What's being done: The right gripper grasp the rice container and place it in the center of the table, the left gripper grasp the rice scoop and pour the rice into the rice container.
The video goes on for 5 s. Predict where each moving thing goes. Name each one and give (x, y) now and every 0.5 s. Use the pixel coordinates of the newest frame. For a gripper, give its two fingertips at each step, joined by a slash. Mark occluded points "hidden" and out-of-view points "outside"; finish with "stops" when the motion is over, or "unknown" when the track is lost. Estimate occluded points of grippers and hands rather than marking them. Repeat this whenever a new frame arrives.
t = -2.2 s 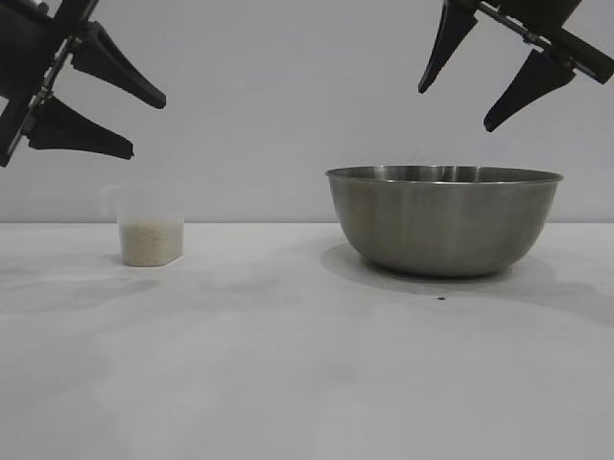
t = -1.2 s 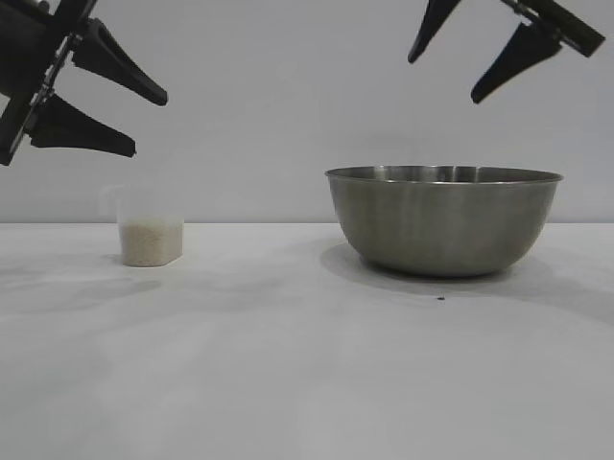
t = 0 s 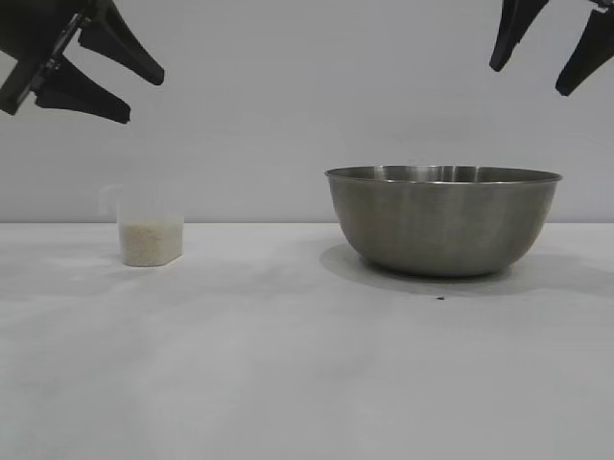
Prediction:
stainless steel bowl: (444, 219) (444, 219) (444, 219) (444, 219) (439, 219) (434, 220) (430, 223) (425, 223) (394, 217) (357, 224) (344, 225)
left gripper: (161, 80)/(128, 119) (139, 55)/(101, 87) (135, 55)/(98, 86) stops
right gripper: (495, 69)/(563, 94) (499, 119)/(567, 139) (511, 145)/(579, 160) (519, 175)/(579, 186) (522, 198)/(558, 205) (525, 214)/(541, 219) (528, 209)/(539, 213) (523, 204)/(534, 208) (493, 188)/(505, 193) (457, 191)/(470, 195) (445, 191)/(459, 195)

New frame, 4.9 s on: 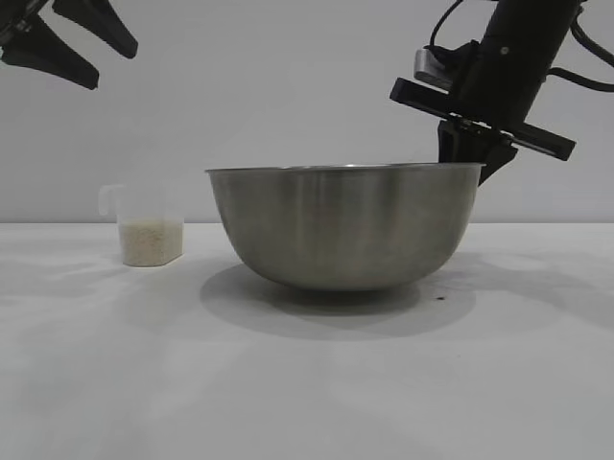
stainless steel bowl: (344, 225) (340, 228) (336, 236) stops
right gripper: (446, 191)/(460, 195) (441, 197)/(456, 202) (435, 208)/(452, 215) (413, 211)/(466, 230) (422, 191)/(479, 210) (455, 152)/(509, 164) (488, 138)/(541, 143) (510, 138)/(560, 141) (555, 123)/(593, 127) (591, 101)/(612, 104) (607, 74)/(612, 77)

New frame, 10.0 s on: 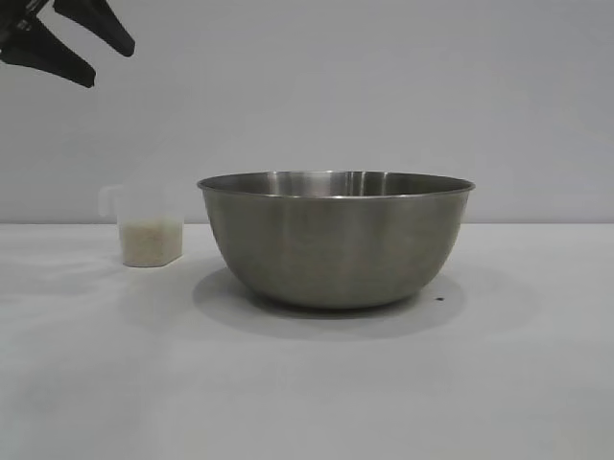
left gripper: (131, 53)/(92, 84) (126, 64)/(87, 92) (113, 78)/(73, 99) (107, 81)/(65, 101) (111, 80)/(68, 90) (73, 93)/(39, 101) (35, 106)/(9, 112) (27, 113)/(0, 117) (46, 122)/(2, 123) (66, 145)/(16, 147) (85, 170)/(39, 173)

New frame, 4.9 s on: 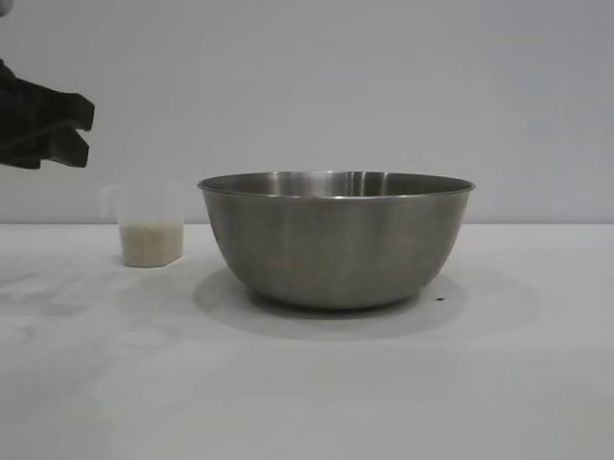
clear plastic rice scoop: (148, 225) (148, 225) (148, 225) (148, 225) (148, 225) (148, 225) (148, 225) (145, 225) (142, 225) (139, 195) (143, 140)
left gripper: (83, 165)/(36, 168) (92, 199)/(54, 201) (96, 208)/(61, 213) (101, 218)/(69, 226) (107, 217)/(79, 227) (114, 222)/(87, 233) (118, 225)/(97, 236) (114, 222)/(106, 226) (112, 222)/(106, 224) (110, 189)/(103, 191) (113, 133)/(106, 135)

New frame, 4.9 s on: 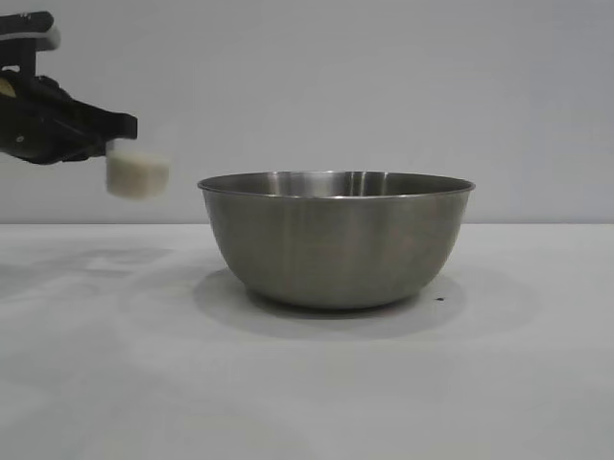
clear plastic rice scoop: (137, 157) (160, 85) (228, 79) (263, 99) (272, 97) (278, 88) (286, 82) (293, 86) (303, 102) (301, 106) (298, 107)
left gripper: (108, 150)/(102, 152) (127, 76)/(121, 78) (194, 65)/(188, 67) (231, 74)/(225, 76) (247, 59)/(241, 62) (260, 39)/(255, 43) (275, 22)/(271, 28) (293, 21)/(287, 29) (317, 41)/(312, 51) (326, 41)/(320, 53) (329, 42)/(321, 54)

